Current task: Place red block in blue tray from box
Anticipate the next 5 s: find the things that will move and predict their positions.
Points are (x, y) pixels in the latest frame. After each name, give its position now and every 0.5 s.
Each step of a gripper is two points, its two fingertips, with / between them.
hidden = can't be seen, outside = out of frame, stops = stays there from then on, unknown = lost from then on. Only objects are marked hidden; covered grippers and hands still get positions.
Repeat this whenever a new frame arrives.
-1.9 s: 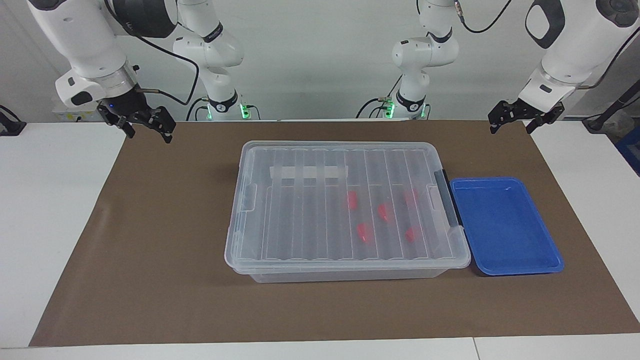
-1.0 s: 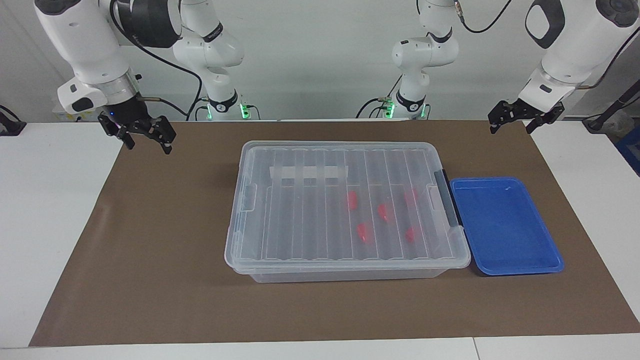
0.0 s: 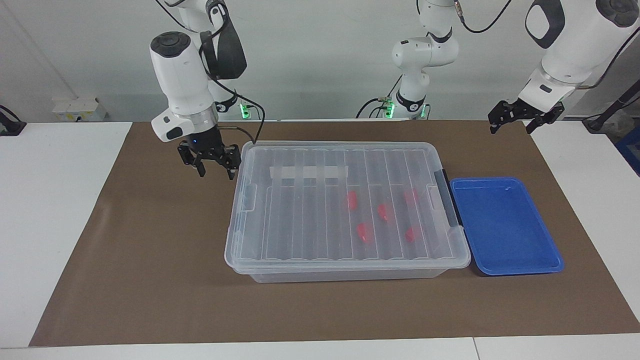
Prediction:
clear plastic lid: (344, 202) (344, 202) (335, 202) (309, 202) (286, 202) (268, 202) (262, 202) stops
robot's left gripper: (493, 131)/(526, 131) (493, 131)/(526, 131) (493, 131)/(526, 131) (493, 131)/(526, 131) (493, 131)/(526, 131) (492, 132)/(526, 131) (463, 157)/(491, 149) (405, 184)/(428, 174) (384, 212)/(404, 201) (380, 221)/(395, 213) (385, 216)/(393, 212)
robot's right gripper: (211, 183)/(241, 186) (218, 185)/(248, 187) (208, 187)/(238, 188) (178, 190)/(208, 189) (156, 192)/(188, 189) (135, 193)/(168, 186) (132, 193)/(165, 186) (136, 182)/(170, 181) (159, 159)/(193, 162) (149, 142)/(184, 146) (144, 141)/(179, 146)

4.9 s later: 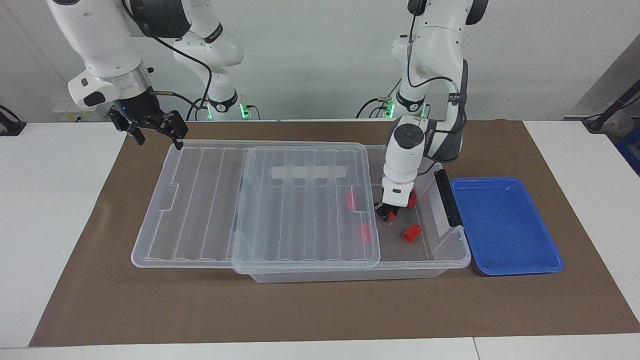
clear plastic lid: (262, 202) (262, 202) (262, 202) (262, 202) (262, 202) (262, 202) (262, 202) (262, 202) (265, 202) (273, 202) (297, 202)
red block: (389, 213) (427, 189) (477, 177) (512, 191) (494, 204) (490, 205) stops
robot's left gripper: (384, 218)/(392, 214) (406, 201)/(414, 196) (476, 178)/(487, 175) (504, 201)/(514, 200) (487, 208)/(497, 208) (480, 210)/(489, 210) (476, 210)/(492, 209) (487, 199)/(515, 198) (498, 168)/(530, 167) (493, 161)/(526, 161) (488, 161)/(521, 161)
robot's right gripper: (144, 142)/(179, 147) (144, 137)/(178, 142) (140, 137)/(174, 142) (141, 137)/(175, 142) (141, 137)/(175, 142) (141, 141)/(174, 146) (144, 169)/(150, 170) (141, 188)/(141, 188) (149, 190)/(149, 190) (167, 191)/(167, 191) (194, 190)/(194, 190)

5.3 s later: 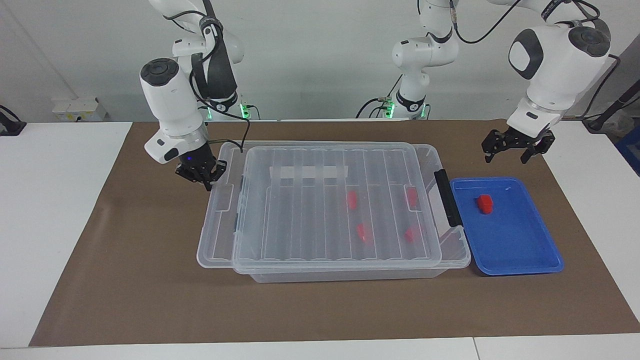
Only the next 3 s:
clear plastic lid: (319, 202) (332, 202) (343, 202) stops
robot's left gripper: (487, 161)/(520, 161) (482, 160)/(515, 161) (484, 159)/(518, 160) (486, 158)/(520, 159) (497, 143)/(534, 144) stops
robot's right gripper: (211, 188)/(212, 188) (228, 186)/(228, 186) (230, 188)/(230, 188) (185, 181)/(188, 181) (141, 160)/(170, 163) (128, 146)/(164, 150) (135, 142)/(170, 146)

